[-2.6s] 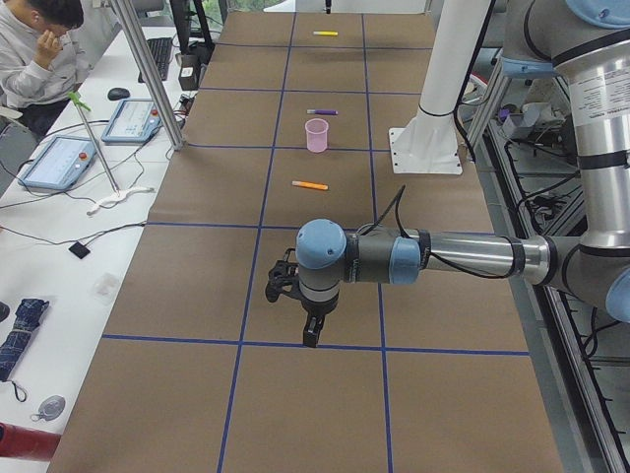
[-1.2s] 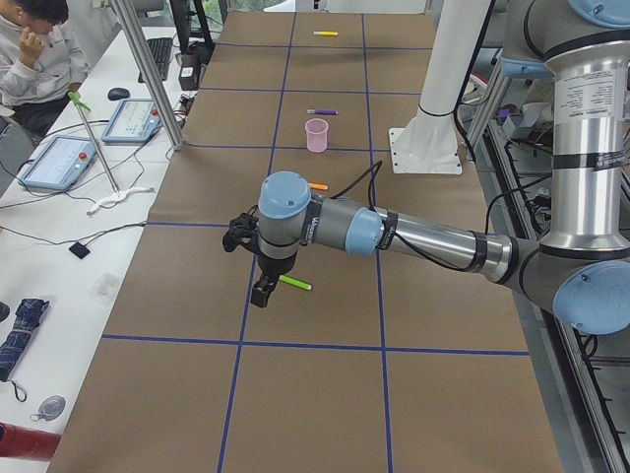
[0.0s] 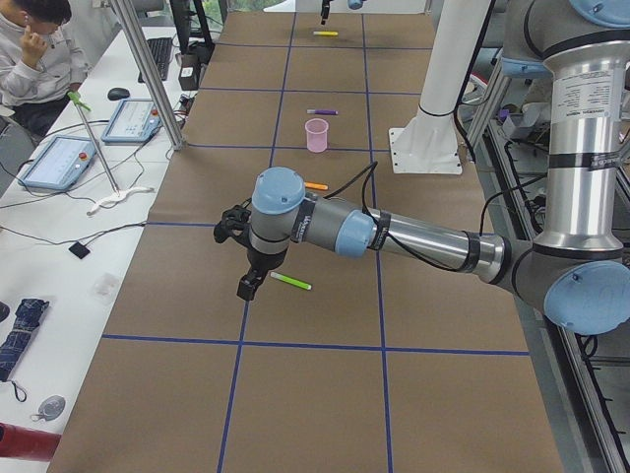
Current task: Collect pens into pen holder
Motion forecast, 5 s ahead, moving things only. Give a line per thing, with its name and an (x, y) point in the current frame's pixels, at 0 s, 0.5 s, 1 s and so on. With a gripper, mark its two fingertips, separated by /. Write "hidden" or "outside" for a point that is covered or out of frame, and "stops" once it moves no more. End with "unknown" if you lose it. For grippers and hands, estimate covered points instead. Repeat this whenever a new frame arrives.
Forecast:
yellow pen: (325, 33) (325, 33) (325, 33) (325, 33) (325, 33) (325, 33) (320, 31) (313, 29) (306, 44) (299, 60) (292, 77)
robot's left gripper: (250, 297)/(271, 268) (249, 296)/(270, 268) (248, 296)/(269, 268) (249, 297)/(271, 269) (250, 298)/(271, 270) (250, 299)/(272, 270) (250, 299)/(272, 270) (250, 298)/(272, 270) (240, 282)/(265, 257) (236, 263)/(262, 241) (242, 258)/(268, 236)
robot's right gripper: (322, 25)/(322, 17) (320, 29)/(320, 22) (321, 33)/(320, 27) (321, 34)/(321, 30) (320, 35)/(320, 32) (320, 35)/(320, 33) (315, 34)/(315, 32) (303, 28)/(302, 27) (286, 26)/(285, 25) (276, 42)/(275, 41) (284, 70)/(282, 69)

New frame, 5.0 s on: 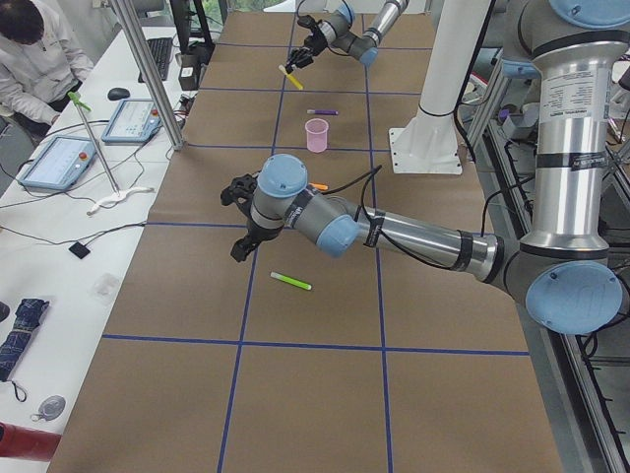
yellow pen: (291, 78) (301, 93) (311, 108) (315, 119) (315, 125) (315, 132) stops
robot's left gripper: (242, 258)/(268, 236) (245, 257)/(270, 236) (245, 257)/(271, 236) (246, 257)/(271, 236) (247, 257)/(271, 235) (262, 255)/(282, 232) (266, 277)/(281, 255) (264, 280)/(276, 259) (269, 277)/(275, 267) (275, 279)/(280, 270) (279, 282)/(283, 275)
robot's right gripper: (285, 72)/(283, 71) (303, 95)/(301, 94) (310, 107)/(308, 106) (311, 114)/(308, 111) (309, 105)/(301, 96) (289, 88)/(283, 80) (280, 56)/(277, 50) (279, 37)/(276, 28) stops

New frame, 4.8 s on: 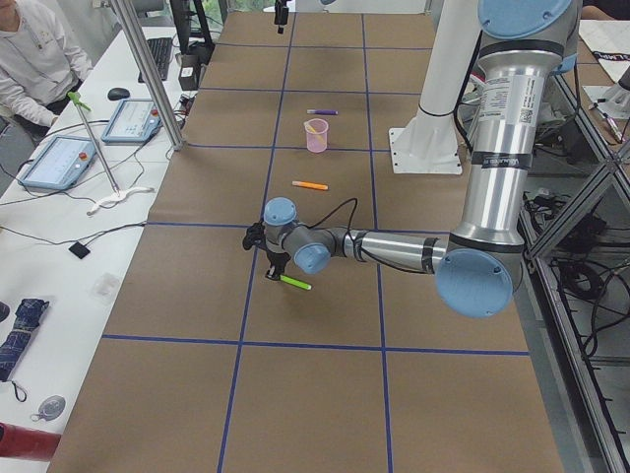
green pen: (291, 281) (290, 271) (288, 261) (288, 235) (291, 170) (298, 126) (308, 119) (313, 124) (316, 134) stops
robot's left gripper: (278, 279)/(282, 272) (280, 283)/(284, 276) (281, 279)/(284, 275) (273, 226)/(276, 223) (273, 153)/(277, 151) (291, 108)/(295, 106) (300, 105)/(303, 103) (302, 108)/(310, 104) (299, 108)/(317, 96) (293, 100)/(312, 89) (290, 111)/(307, 97)

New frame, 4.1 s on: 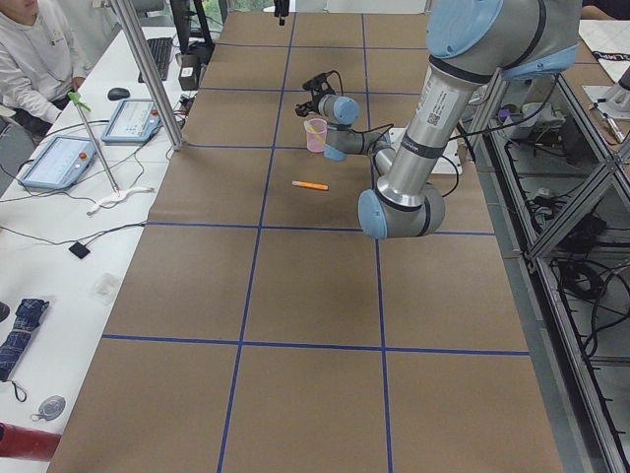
robot's left gripper: (299, 106)/(317, 95) (292, 101)/(310, 90) (289, 114)/(306, 100) (291, 135)/(306, 120) (293, 138)/(308, 123) stops
robot's right gripper: (281, 26)/(276, 18) (281, 28)/(278, 20) (286, 44)/(283, 36) (298, 73)/(299, 63) (312, 99)/(314, 87) (318, 110)/(320, 98) (320, 111)/(321, 105) (321, 113)/(321, 106) stops

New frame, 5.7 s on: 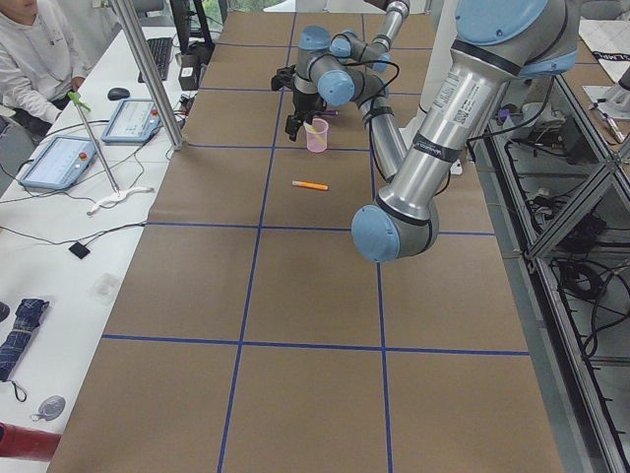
purple pen: (322, 112) (322, 112) hidden hidden hidden (312, 103) (312, 110) (312, 122) hidden hidden hidden
robot's left gripper: (293, 140)/(308, 125) (293, 140)/(308, 125) (292, 140)/(308, 125) (292, 139)/(307, 124) (290, 139)/(305, 124) (286, 142)/(301, 127) (286, 143)/(300, 128) (286, 143)/(300, 128) (286, 145)/(300, 130) (297, 156)/(307, 139) (297, 175)/(305, 159)
robot's right gripper: (319, 115)/(319, 110) (319, 115)/(319, 111) (318, 114)/(318, 111) (304, 101)/(304, 99) (294, 91)/(295, 89) (302, 99)/(302, 97) (308, 109)/(308, 106) (308, 113)/(308, 110) (308, 110)/(308, 100) (289, 98)/(291, 87) (280, 73)/(281, 63)

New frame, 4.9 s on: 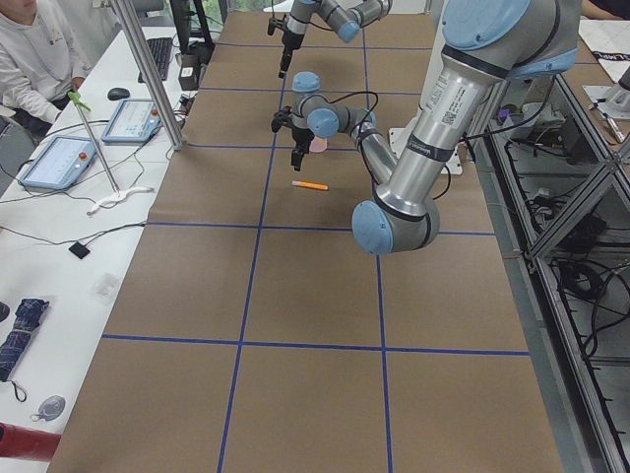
orange pen: (310, 185) (310, 185) (310, 185) (310, 185) (310, 180) (308, 160) (308, 141) (311, 127) (313, 115) (316, 121) (319, 128)
robot's left gripper: (298, 171)/(306, 155) (297, 184)/(305, 169) (300, 189)/(307, 176) (301, 188)/(304, 181) (302, 183)/(303, 180) (299, 153)/(301, 150) (297, 117)/(299, 114) (307, 100)/(310, 98) (306, 104)/(310, 101) (303, 107)/(310, 103) (298, 110)/(316, 98)
robot's right gripper: (281, 78)/(282, 68) (279, 66)/(280, 55) (280, 64)/(279, 54) (280, 63)/(279, 53) (280, 62)/(280, 52) (281, 61)/(281, 51) (282, 61)/(281, 51) (281, 60)/(280, 50) (281, 60)/(280, 50) (280, 59)/(280, 49) (280, 48)/(278, 39)

